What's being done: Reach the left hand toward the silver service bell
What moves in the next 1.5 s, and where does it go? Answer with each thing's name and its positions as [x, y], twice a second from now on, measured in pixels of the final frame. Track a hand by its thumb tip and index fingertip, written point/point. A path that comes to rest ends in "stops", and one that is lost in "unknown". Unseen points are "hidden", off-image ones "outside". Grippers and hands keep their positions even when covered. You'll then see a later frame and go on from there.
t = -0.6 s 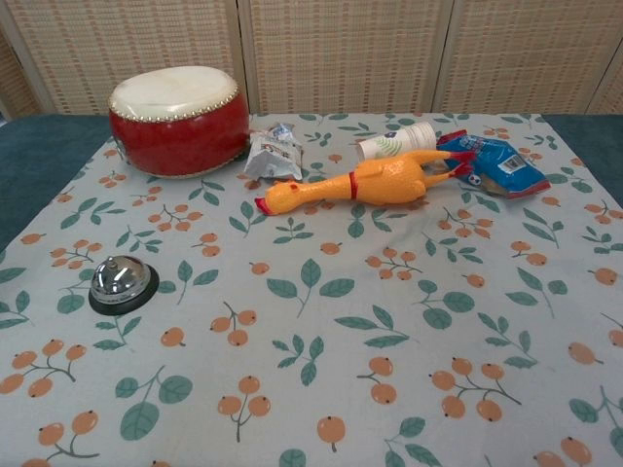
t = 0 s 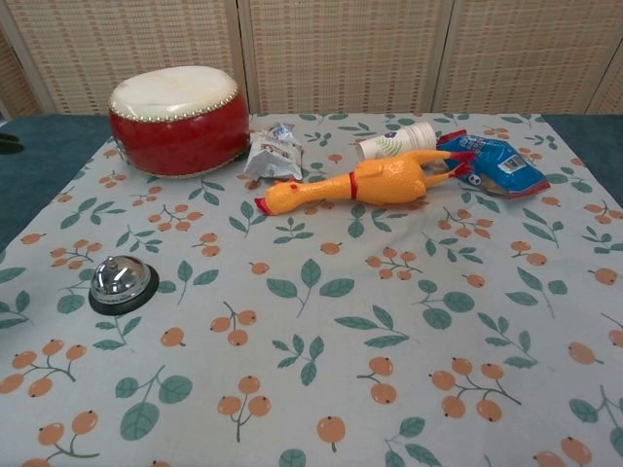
five-fingered robot hand: [0, 200]/[23, 148] [68, 223]/[141, 190] [110, 271]/[170, 244] [57, 236]/[139, 198]

